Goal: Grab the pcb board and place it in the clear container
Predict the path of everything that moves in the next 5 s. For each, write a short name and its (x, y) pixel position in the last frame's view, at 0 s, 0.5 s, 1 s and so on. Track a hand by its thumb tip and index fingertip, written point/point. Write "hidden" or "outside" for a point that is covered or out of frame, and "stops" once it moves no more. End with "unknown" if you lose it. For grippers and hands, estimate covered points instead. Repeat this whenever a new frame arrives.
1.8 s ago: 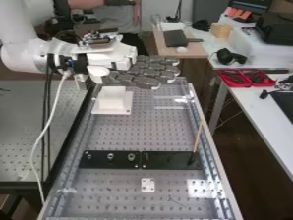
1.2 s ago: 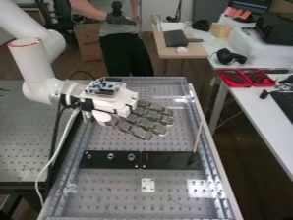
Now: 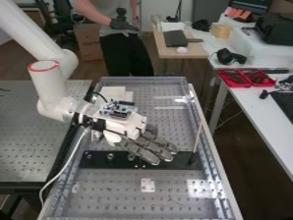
white and grey robot hand: (141, 142)/(153, 142) (142, 143)/(153, 143) (145, 142)/(154, 142) (144, 146)/(152, 146) (143, 150)/(151, 150) (144, 153)/(151, 153) (145, 155)/(151, 155) (145, 156)/(150, 156) (146, 155)/(150, 155) (151, 116)/(155, 115) (160, 104)/(164, 103)
human hand in black glove on the left: (130, 32)/(136, 31) (130, 33)/(136, 32) (130, 35)/(135, 34) (129, 37)/(135, 36) (129, 38)/(134, 37) (129, 39)/(134, 38) (130, 40)/(135, 39) (130, 41)/(135, 40) (131, 34)/(136, 33) (133, 8)/(137, 7) (138, 14)/(142, 13)

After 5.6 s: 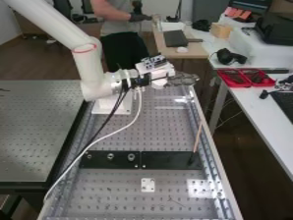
white and grey robot hand: (171, 89)/(175, 88) (168, 92)/(173, 91) (165, 91)/(184, 87) (157, 76)/(175, 72) (149, 62)/(165, 57) (145, 51)/(161, 47) (146, 49)/(163, 44) (146, 47)/(163, 43) (145, 47)/(163, 42) (145, 48)/(165, 44) (144, 49)/(167, 46)
human hand in black glove on the left: (143, 21)/(147, 20) (142, 21)/(146, 20) (140, 15)/(150, 13) outside outside outside outside outside outside outside outside
bare human hand on the right: outside outside outside outside outside (167, 41)/(177, 38) (167, 40)/(177, 38) (166, 40)/(176, 38) (164, 39)/(173, 38) (151, 34)/(157, 35) (141, 30)/(144, 33)

